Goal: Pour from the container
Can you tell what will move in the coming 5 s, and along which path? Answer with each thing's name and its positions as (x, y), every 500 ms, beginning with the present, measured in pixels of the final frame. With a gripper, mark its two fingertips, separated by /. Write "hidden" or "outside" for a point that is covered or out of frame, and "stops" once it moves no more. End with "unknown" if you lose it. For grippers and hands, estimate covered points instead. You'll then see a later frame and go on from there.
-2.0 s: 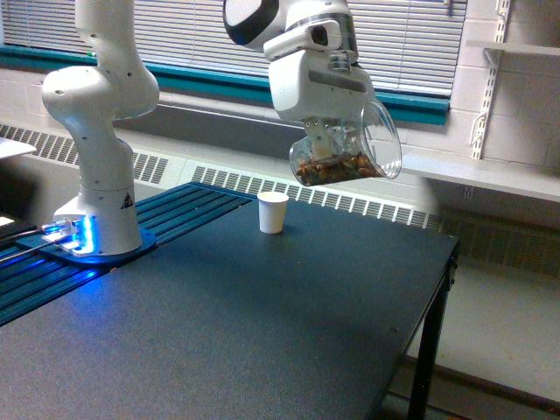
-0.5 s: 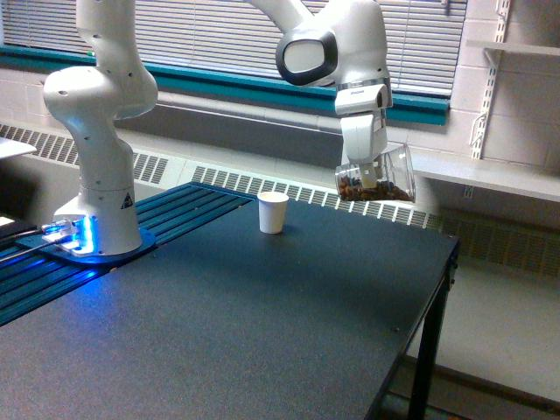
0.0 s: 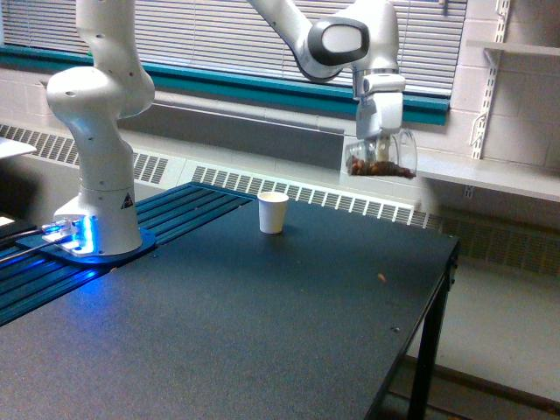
clear plastic cup: (382, 156) (366, 131) (350, 125) (334, 124) (321, 123) (312, 123) (293, 123) (275, 125) (265, 133) (257, 142) (257, 150)
pile of almonds: (379, 169) (361, 143) (344, 137) (327, 135) (315, 134) (305, 133) (285, 132) (268, 133) (261, 142) (255, 151) (256, 160)
gripper: (377, 157)/(376, 157) (364, 131)/(362, 131) (349, 132)/(348, 132) (328, 131)/(328, 132) (319, 120)/(318, 121) (310, 125)/(310, 126) (292, 127)/(293, 128) (274, 125)/(275, 126) (264, 135)/(265, 135) (255, 143)/(257, 144) (255, 152)/(257, 152)

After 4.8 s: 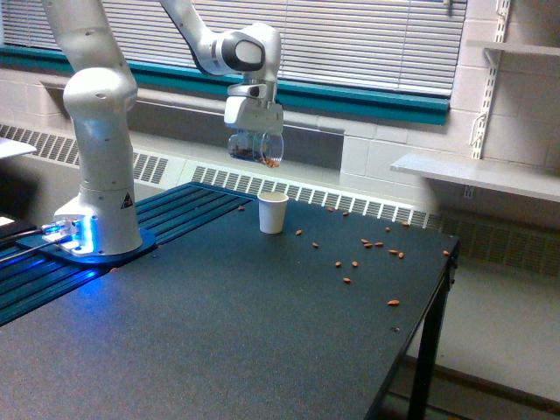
clear plastic cup: (256, 147) (257, 156) (259, 160) (259, 165) (261, 169) (264, 173) (266, 174) (269, 173) stops
pile of almonds: (255, 157) (258, 165) (261, 170) (261, 176) (263, 180) (265, 183) (267, 186) (269, 185) stops
gripper: (254, 148)/(256, 148) (255, 157)/(257, 157) (256, 161)/(258, 161) (256, 166)/(259, 166) (258, 169)/(260, 169) (260, 173)/(263, 173) (261, 175)/(264, 175) (265, 174)/(268, 174) (267, 174)/(270, 173) stops

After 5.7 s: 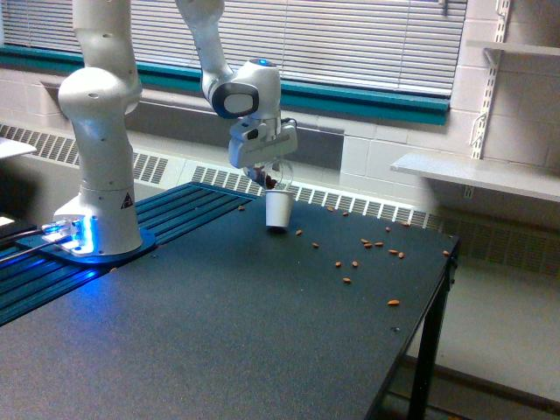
clear plastic cup: (269, 171) (267, 173) (265, 173) (268, 165) (267, 161) (271, 158) (276, 157) (281, 157) (284, 157) (282, 160) (275, 165)
pile of almonds: (268, 182) (266, 183) (264, 183) (267, 175) (267, 172) (271, 169) (277, 169) (282, 170) (286, 170) (284, 172) (275, 176)
gripper: (266, 172)/(268, 172) (263, 174)/(265, 173) (261, 173)/(264, 172) (265, 166)/(268, 165) (264, 163)/(267, 162) (266, 160)/(269, 159) (272, 160)/(275, 158) (276, 161)/(278, 160) (282, 159)/(285, 157) (280, 160)/(282, 159) (270, 168)/(273, 167)

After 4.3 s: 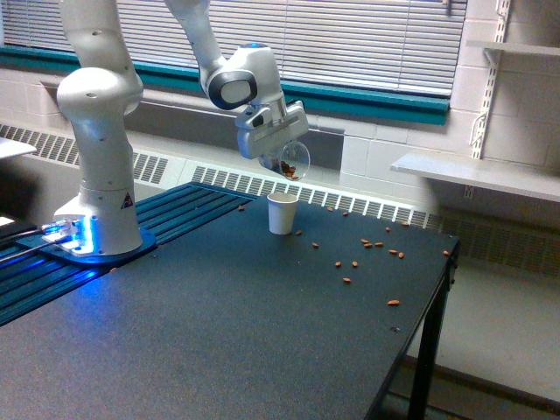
clear plastic cup: (285, 157) (278, 163) (271, 168) (281, 157) (281, 158) (282, 159) (283, 160) (281, 162) stops
pile of almonds: (287, 170) (278, 174) (271, 178) (281, 167) (281, 168) (281, 169) (281, 170) (278, 170) stops
gripper: (282, 160)/(284, 158) (275, 165)/(277, 164) (269, 168)/(272, 167) (278, 159)/(280, 157) (278, 158)/(280, 157) (281, 159)/(283, 157) (279, 161)/(282, 159) stops

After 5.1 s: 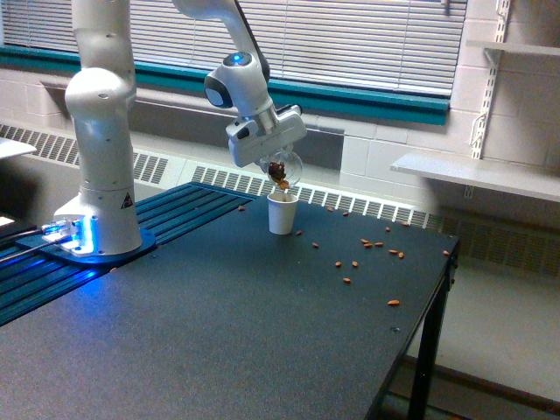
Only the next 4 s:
clear plastic cup: (280, 166) (279, 169) (278, 170) (279, 173) (279, 175) (276, 176) (273, 177) stops
pile of almonds: (277, 174) (276, 178) (276, 180) (276, 184) (276, 185) (272, 186) (269, 188) (267, 189) (265, 190)
gripper: (278, 164)/(280, 163) (276, 167)/(278, 165) (275, 169)/(277, 167) (274, 171)/(277, 170) (274, 173)/(277, 172) (270, 176)/(272, 175) (269, 176)/(272, 175) stops

